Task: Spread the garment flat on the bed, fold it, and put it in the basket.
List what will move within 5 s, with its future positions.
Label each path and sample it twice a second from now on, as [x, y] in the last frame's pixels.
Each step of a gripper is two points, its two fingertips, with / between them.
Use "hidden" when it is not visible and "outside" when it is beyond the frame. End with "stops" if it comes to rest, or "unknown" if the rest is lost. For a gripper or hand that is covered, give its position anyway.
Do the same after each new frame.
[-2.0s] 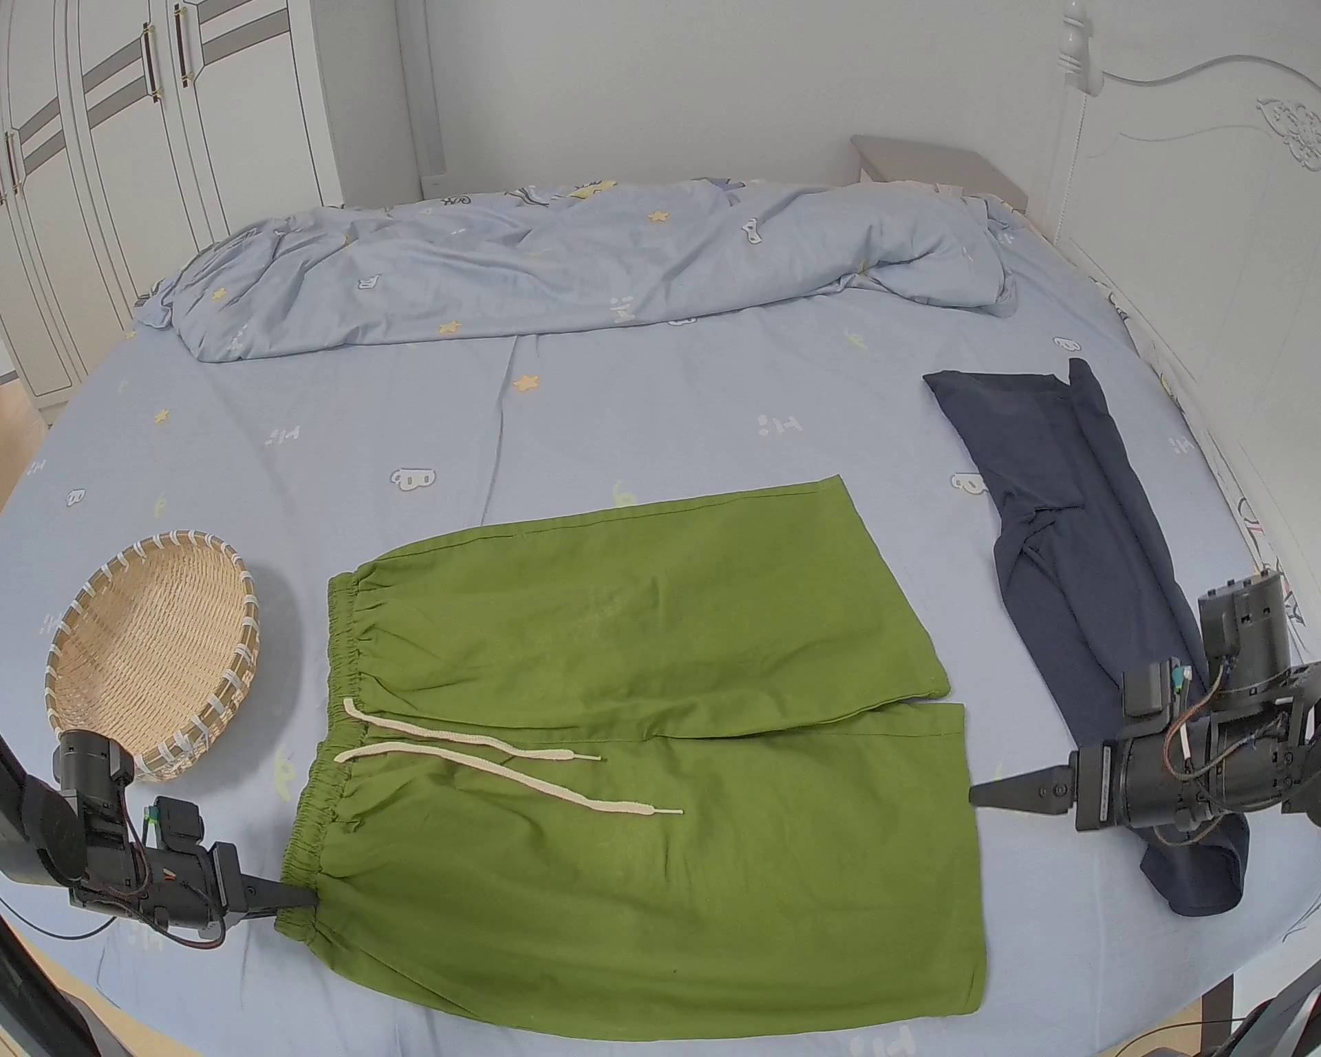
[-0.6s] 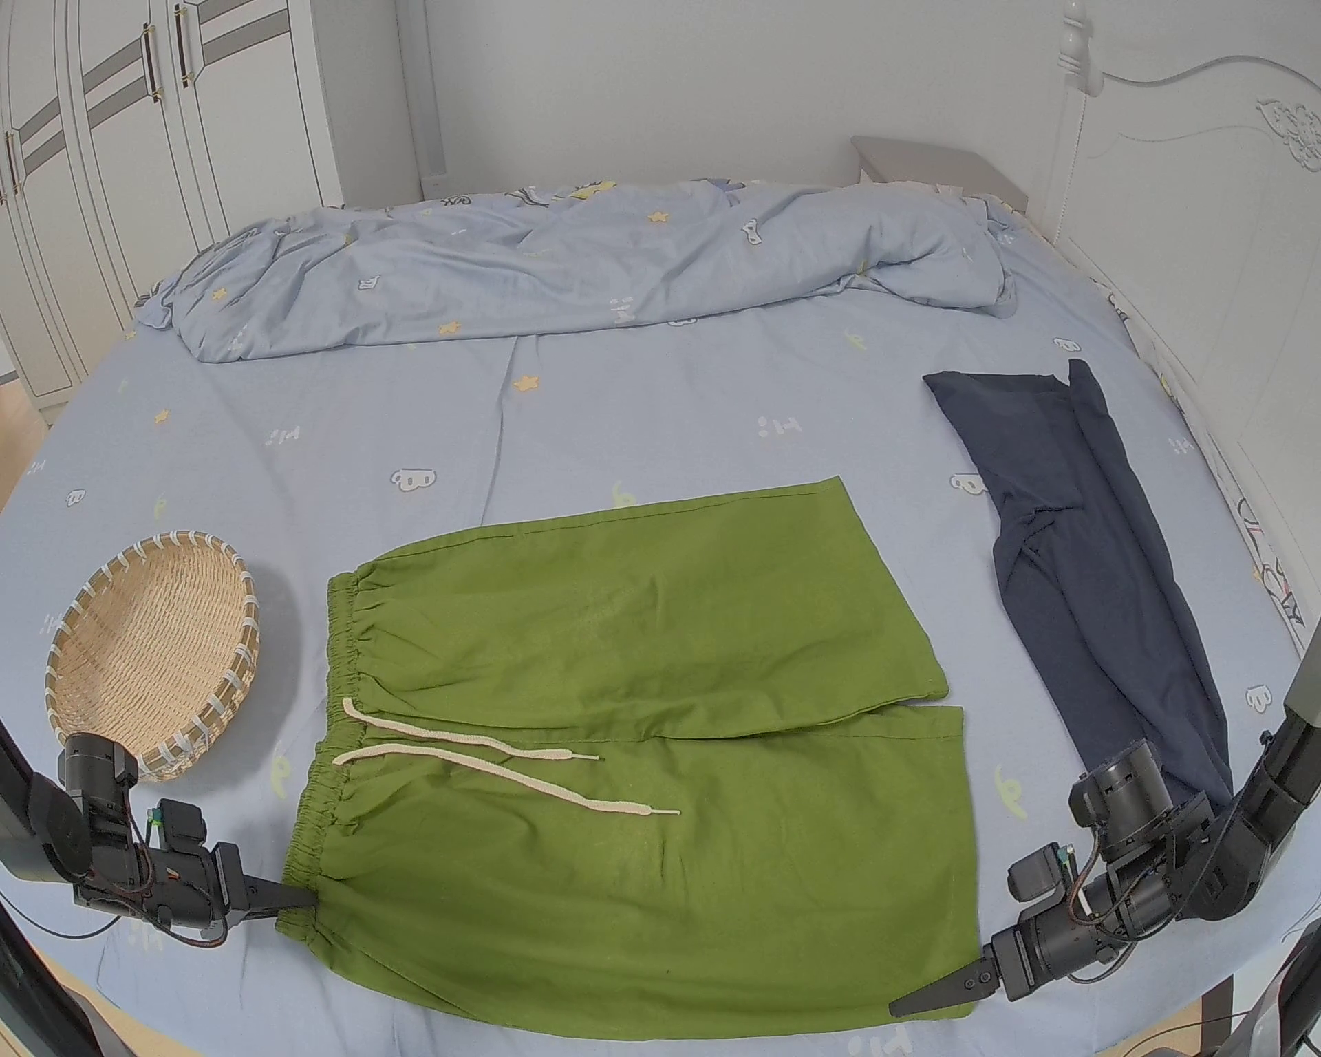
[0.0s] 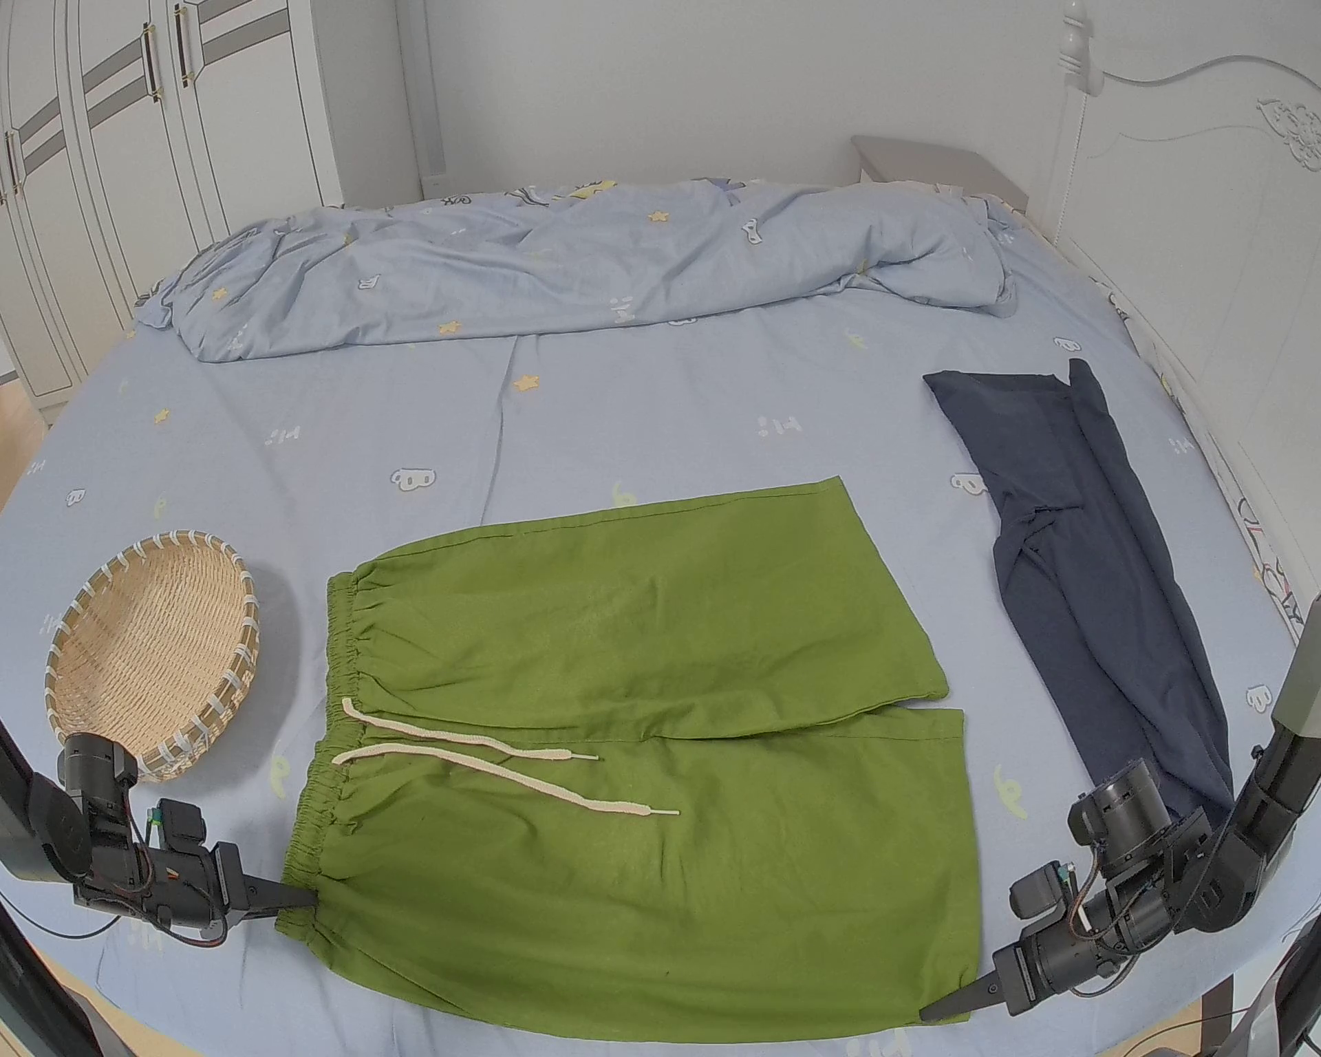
green shorts: [636, 766] [644, 776] [625, 751] [630, 642] [632, 623] [635, 605] [632, 609] [627, 618] stops
robot's left gripper: [309, 898]/[313, 895] [310, 911]/[314, 908] [281, 876]/[285, 872] [249, 678]/[253, 670] [274, 573]/[279, 564] [295, 568]/[299, 559] [319, 566]/[323, 558] [330, 577]/[335, 569] [329, 591]/[334, 584] [329, 595]/[334, 587] [319, 614]/[365, 544]
robot's right gripper: [925, 1015]/[929, 1013] [948, 1045]/[952, 1042] [946, 937]/[950, 936] [958, 586]/[963, 588] [937, 421]/[945, 424] [905, 431]/[912, 433] [875, 452]/[882, 454] [859, 485]/[866, 487] [852, 500]/[859, 502] [841, 511]/[854, 513] [811, 508]/[888, 522]

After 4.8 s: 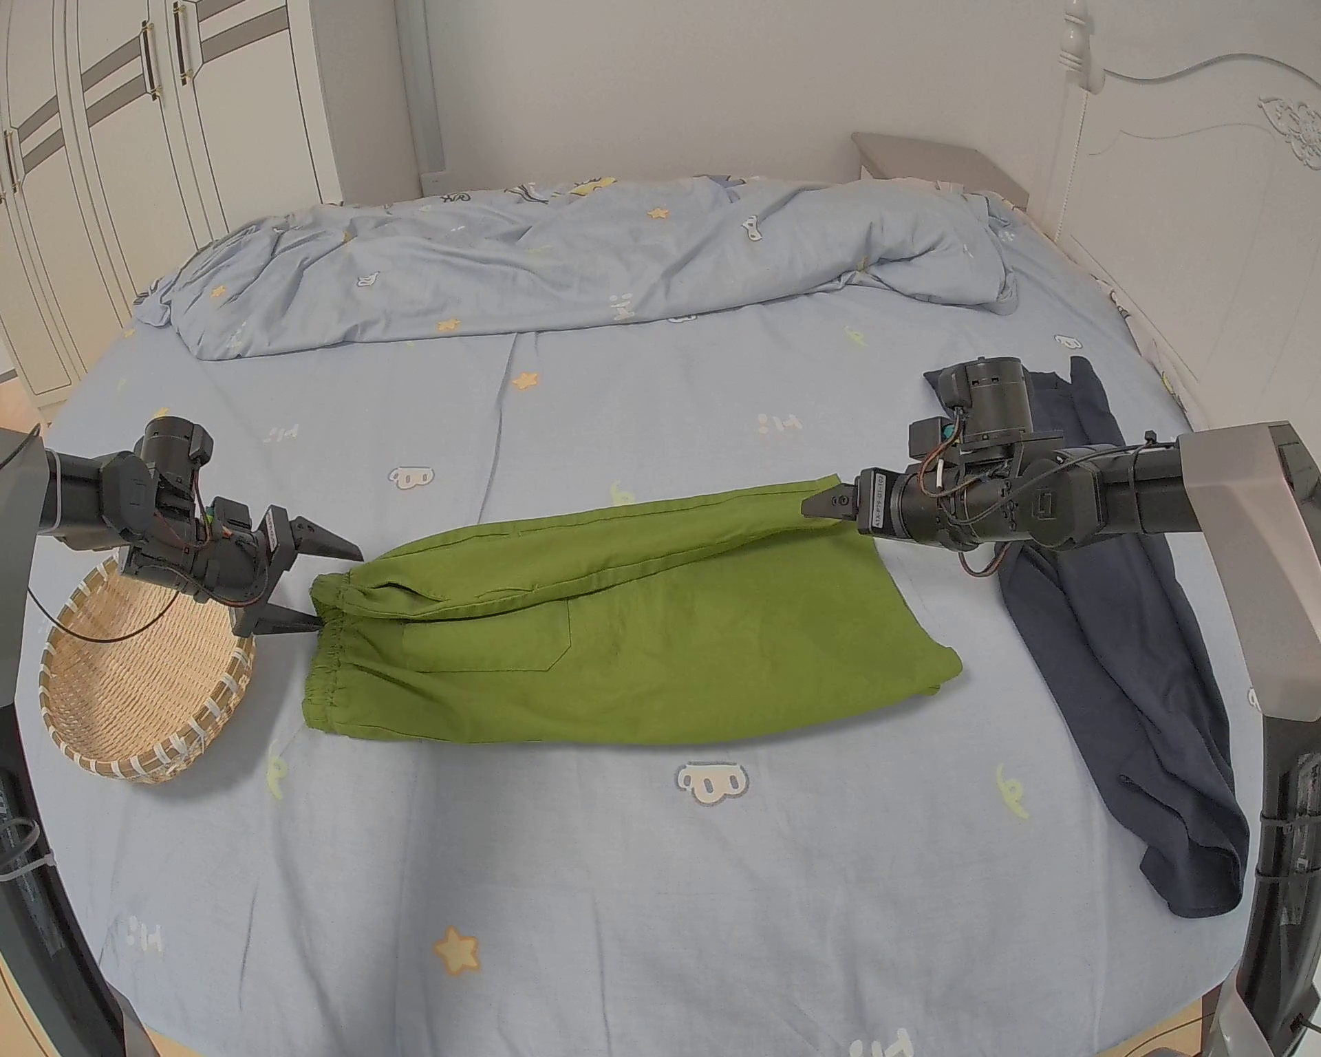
green shorts: [625, 623] [623, 619] [621, 614] [619, 609] [619, 609] [619, 609] [620, 609] [622, 609] [623, 609] [603, 603] [597, 601]
robot's left gripper: [320, 615]/[359, 556] [341, 607]/[390, 531] [364, 515]/[397, 429] [365, 536]/[396, 453] [316, 592]/[361, 525] [329, 626]/[380, 576] [325, 638]/[379, 593] [332, 652]/[385, 607] [366, 654]/[398, 623] [349, 618]/[357, 610] [341, 607]/[349, 599]
robot's right gripper: [807, 508]/[883, 522] [814, 512]/[891, 527] [820, 512]/[897, 527] [861, 480]/[935, 508] [947, 469]/[992, 525] [965, 477]/[1007, 534] [959, 481]/[1002, 538] [949, 490]/[993, 545] [947, 492]/[991, 546] [937, 510]/[982, 564] [873, 589]/[925, 635]

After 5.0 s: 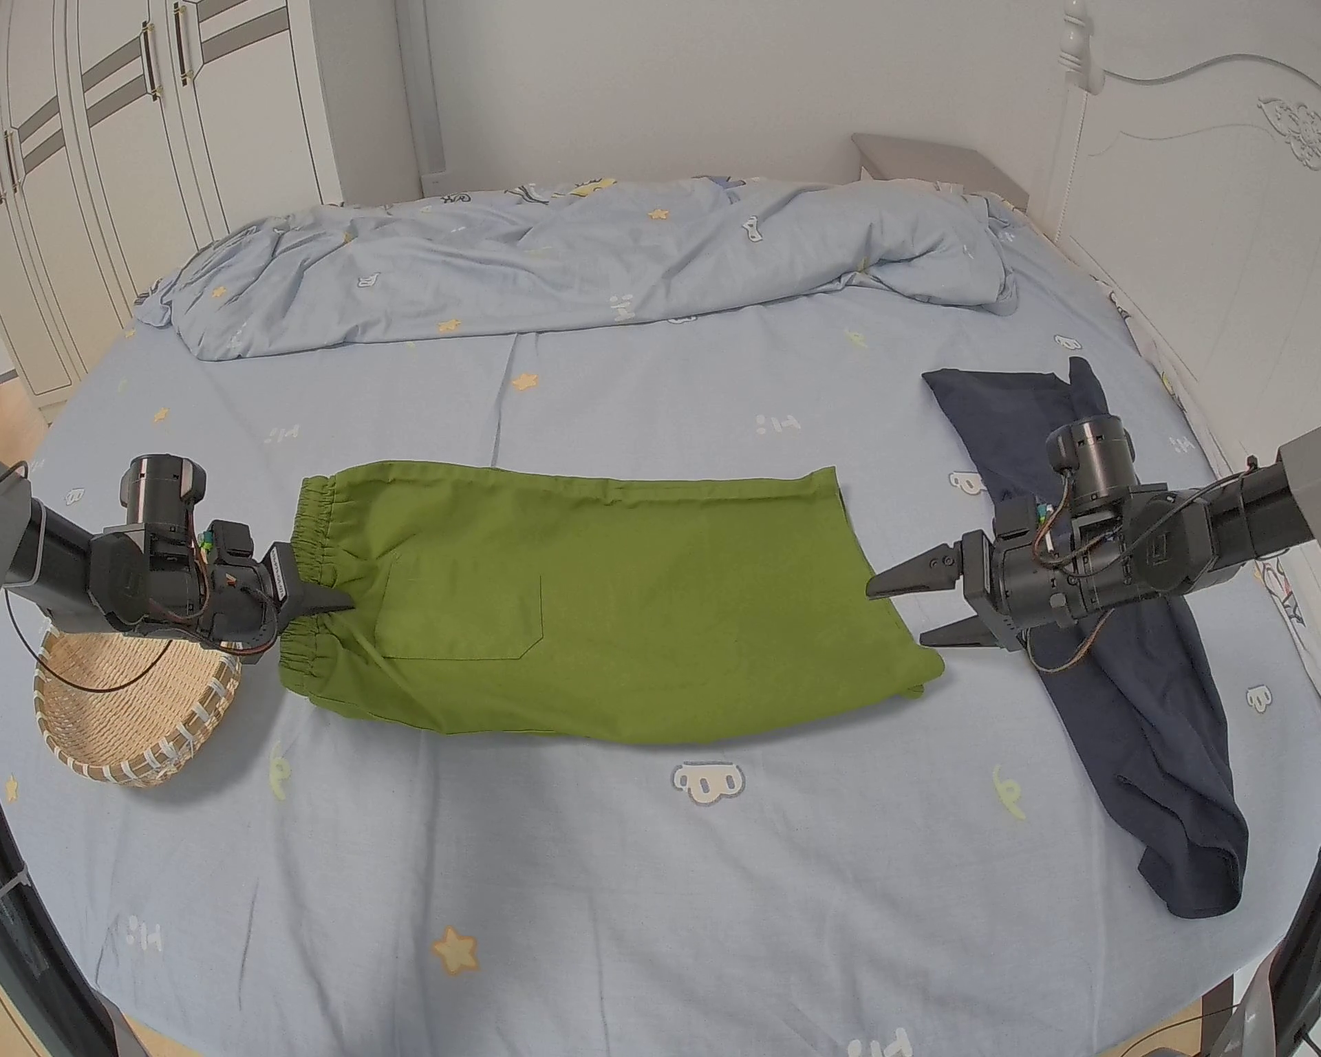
green shorts: [597, 601] [597, 601] [597, 603] [598, 610] [603, 661] [607, 765] [602, 850] [578, 874] [524, 867] [550, 859] [615, 855]
robot's left gripper: [341, 607]/[349, 599] [341, 606]/[348, 598] [343, 607]/[350, 599] [340, 607]/[348, 599] [334, 634]/[343, 626] [307, 785]/[316, 779] [289, 840]/[298, 837] [273, 835]/[282, 833] [202, 807]/[211, 804] [268, 772]/[282, 770] [494, 792]/[518, 794]
robot's right gripper: [873, 589]/[925, 635] [859, 636]/[911, 676] [853, 642]/[902, 677] [885, 663]/[889, 667] [910, 679]/[915, 682] [974, 855]/[980, 856] [979, 940]/[984, 939] [962, 901]/[1021, 903] [985, 763]/[1039, 783] [990, 757]/[1044, 778] [996, 751]/[1053, 772]

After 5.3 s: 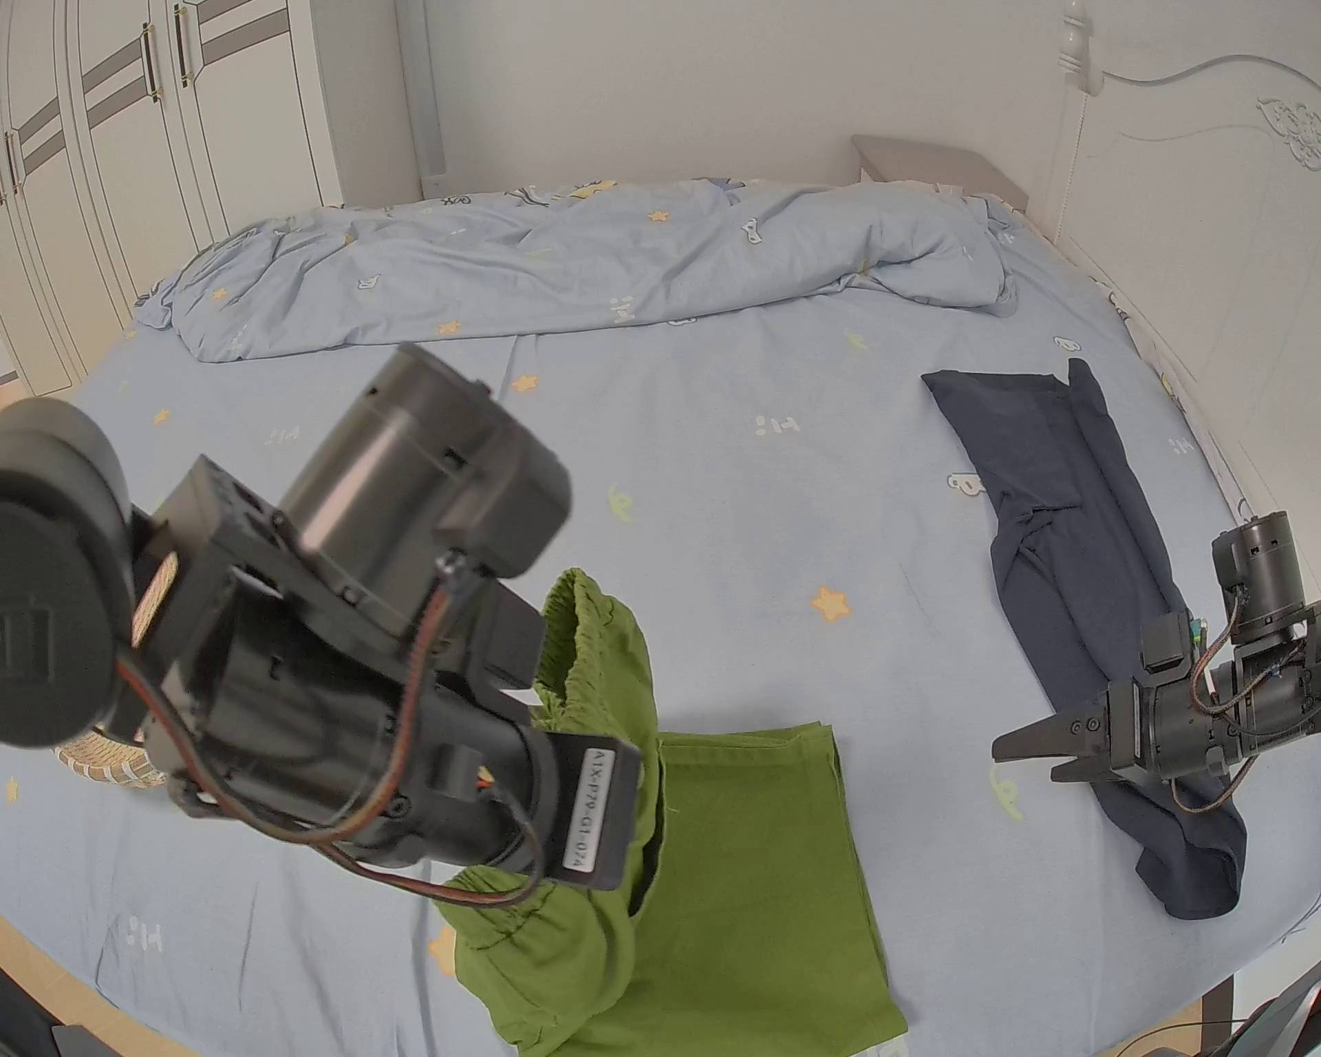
green shorts: [665, 863] [678, 872] [691, 882] [694, 884] [694, 884] [698, 884] [668, 878] [553, 851] [462, 824] stops
robot's left gripper: [601, 820]/[628, 824] [697, 796]/[879, 777] [636, 782]/[789, 730] [501, 809]/[591, 765] [511, 877]/[592, 848] [580, 892]/[665, 869] [590, 872]/[599, 869] [465, 858]/[474, 855] [391, 785]/[400, 782] [399, 793]/[408, 791] [408, 806]/[417, 805]
robot's right gripper: [997, 752]/[1053, 773] [996, 758]/[1054, 778] [996, 756]/[1053, 778] [970, 719]/[1028, 738] [962, 711]/[1019, 729] [961, 715]/[1019, 733] [962, 713]/[1019, 735] [963, 688]/[1020, 718] [959, 695]/[1017, 726] stops

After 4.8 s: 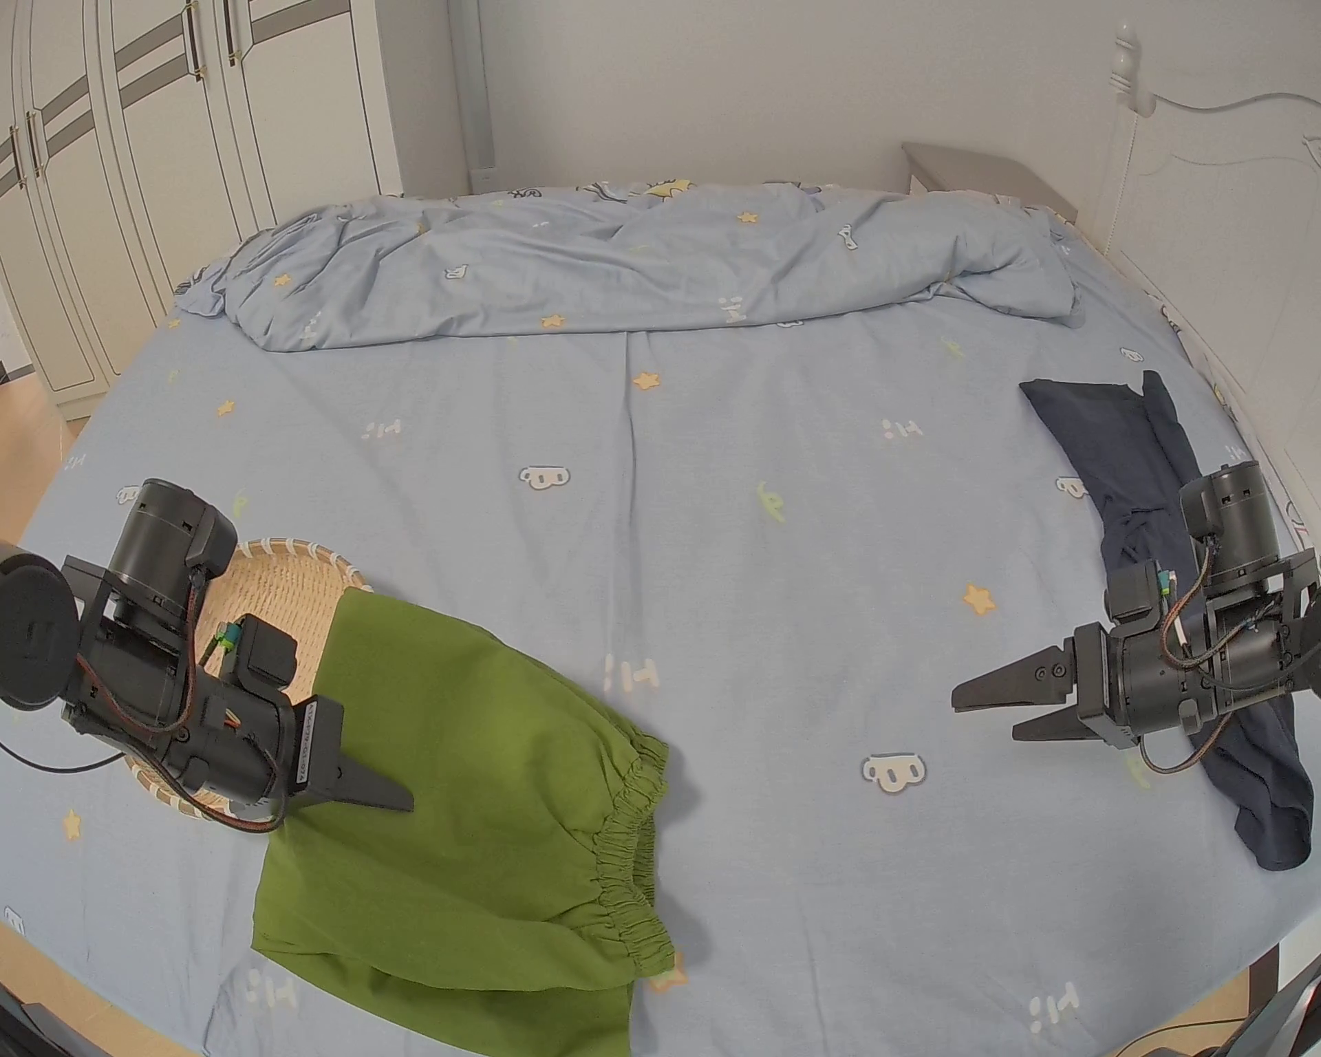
green shorts: [462, 830] [478, 810] [451, 704] [373, 606] [346, 629] [319, 652] [315, 660] stops
robot's left gripper: [402, 799]/[411, 797] [417, 816]/[427, 819] [418, 725]/[430, 732] [265, 542]/[275, 543] [252, 576]/[260, 575] [242, 662]/[271, 654] [200, 631]/[273, 614] [98, 620]/[177, 610] [62, 822]/[145, 874] [141, 954]/[239, 1044] [49, 877]/[150, 945]
robot's right gripper: [956, 701]/[1015, 731] [955, 703]/[1014, 733] [956, 706]/[1015, 735] [956, 707]/[1016, 736] [960, 702]/[1018, 731] [971, 688]/[1027, 718] [976, 684]/[1033, 713] [1062, 718]/[1124, 698] [1221, 841]/[1276, 796] [1223, 909]/[1289, 851] [1212, 900]/[1284, 845]

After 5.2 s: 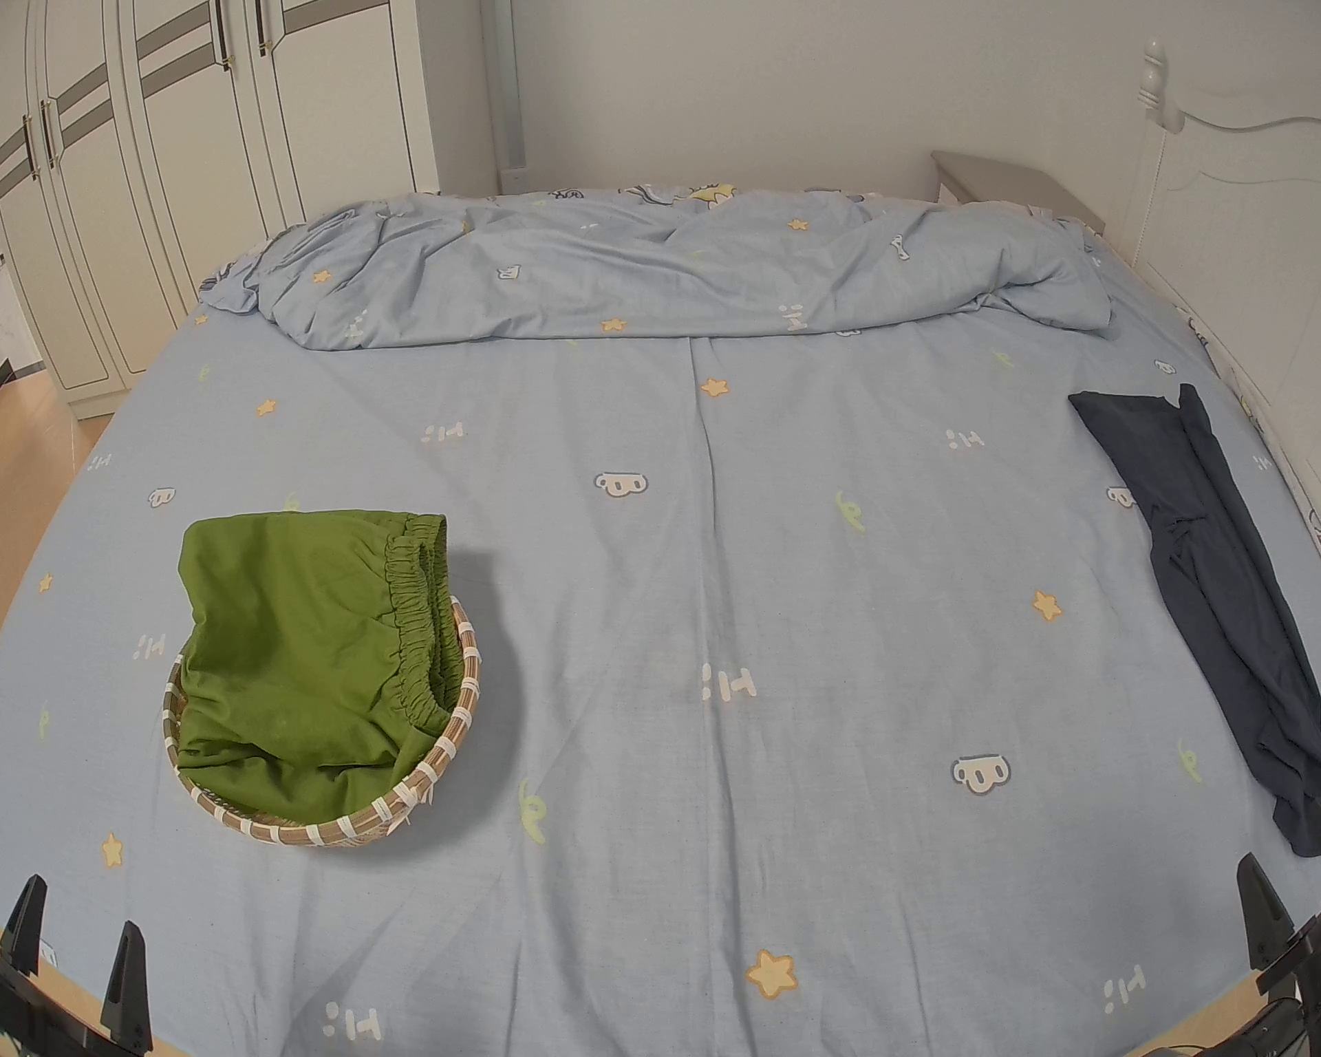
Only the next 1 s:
robot's right gripper: [1243, 861]/[1312, 805] [1242, 866]/[1312, 832] [1214, 897]/[1286, 850]

